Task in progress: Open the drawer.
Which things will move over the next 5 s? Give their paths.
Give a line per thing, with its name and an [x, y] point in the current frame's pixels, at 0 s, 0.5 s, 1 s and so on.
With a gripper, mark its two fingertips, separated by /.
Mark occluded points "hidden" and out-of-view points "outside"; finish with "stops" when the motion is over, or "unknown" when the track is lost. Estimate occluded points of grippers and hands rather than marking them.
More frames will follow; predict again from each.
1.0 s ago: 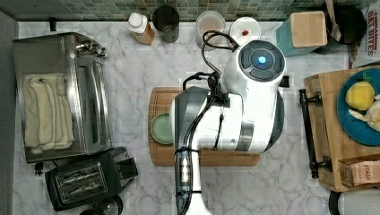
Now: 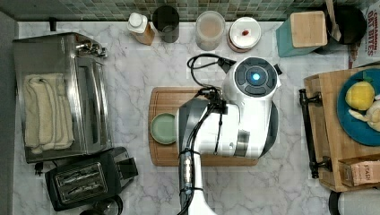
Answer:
wooden drawer with black handle: [354, 131] [354, 131] [354, 131] [354, 131] [354, 131] [354, 131] [354, 131] [354, 131] [354, 131] [353, 131] [336, 133]
gripper: [246, 105]/[218, 97] [263, 113]/[235, 113] [295, 107]/[267, 110] [309, 122]/[281, 124] [314, 122]/[287, 127] [309, 125]/[283, 129] [315, 131]/[289, 133] [318, 134]/[292, 135] [312, 133]/[287, 131] [312, 133]/[287, 132] [295, 134]/[271, 136]

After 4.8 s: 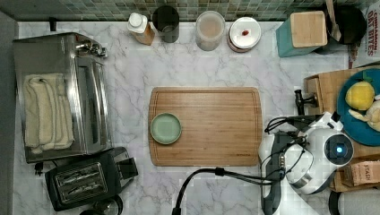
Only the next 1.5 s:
wooden drawer with black handle: [350, 131] [316, 135] [293, 138] [293, 138]
gripper: [307, 133]/[283, 134] [269, 135]/[246, 136] [248, 137]/[225, 140] [248, 137]/[225, 140]

